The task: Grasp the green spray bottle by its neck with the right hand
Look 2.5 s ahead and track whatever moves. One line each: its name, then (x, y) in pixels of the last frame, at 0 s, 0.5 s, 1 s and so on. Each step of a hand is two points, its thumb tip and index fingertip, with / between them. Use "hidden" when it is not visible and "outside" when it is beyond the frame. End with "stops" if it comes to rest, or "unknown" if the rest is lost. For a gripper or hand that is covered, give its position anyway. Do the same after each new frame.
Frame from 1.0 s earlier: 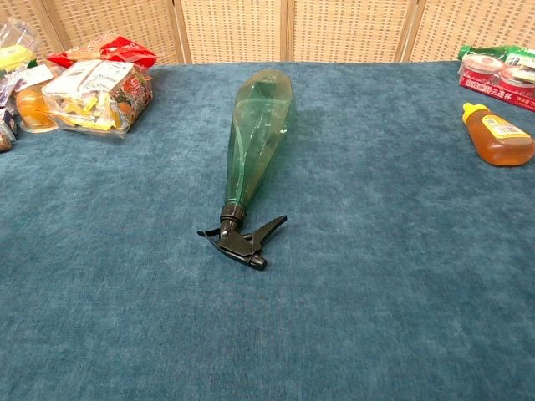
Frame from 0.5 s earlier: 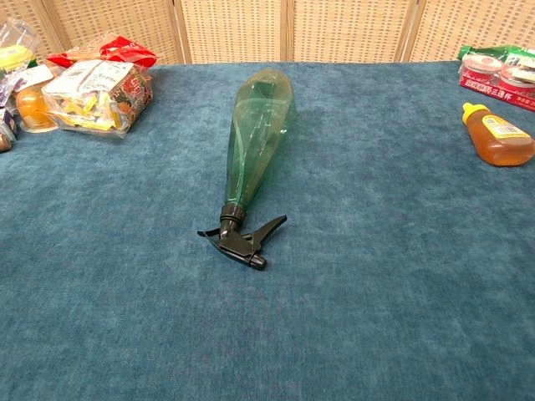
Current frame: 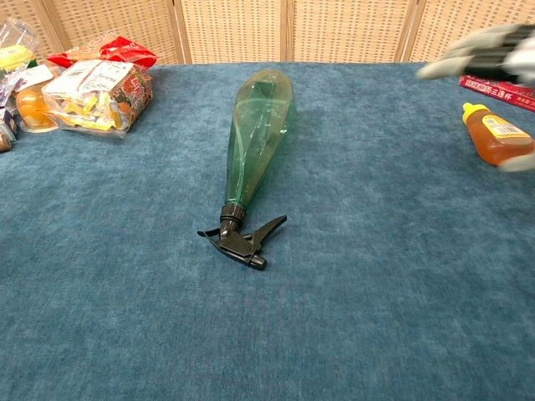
green spray bottle: (254, 157) (254, 157) (254, 157) (254, 157) (254, 158) (300, 165)
five-fingered robot hand: (500, 167)/(419, 74) (352, 186)/(246, 119) (280, 198)/(170, 153) (269, 209)/(164, 181) (267, 215)/(209, 204) (277, 218)/(250, 207)

